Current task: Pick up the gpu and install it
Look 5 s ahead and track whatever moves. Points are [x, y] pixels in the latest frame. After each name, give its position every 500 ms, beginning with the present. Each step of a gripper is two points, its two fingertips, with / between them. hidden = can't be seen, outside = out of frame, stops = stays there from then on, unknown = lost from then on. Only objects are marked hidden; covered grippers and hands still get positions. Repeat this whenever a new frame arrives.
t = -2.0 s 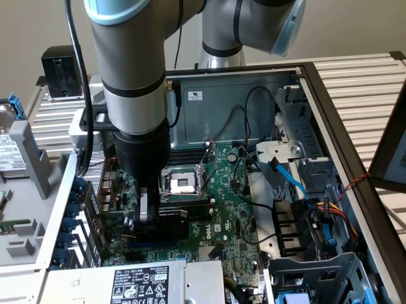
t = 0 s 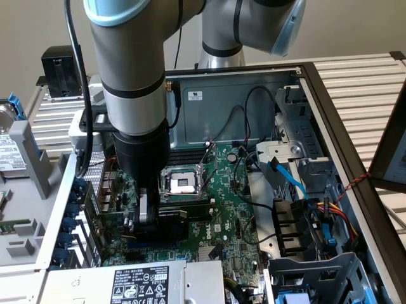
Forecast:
gripper: [147, 240]/[148, 231] [147, 240]/[148, 231] [147, 240]/[148, 231] [147, 240]/[147, 231] [147, 240]/[147, 231] [147, 241]/[147, 232] [147, 241]/[147, 232] [146, 242]/[147, 231] [146, 242]/[147, 228] [145, 237]/[146, 222] [144, 233]/[145, 215]

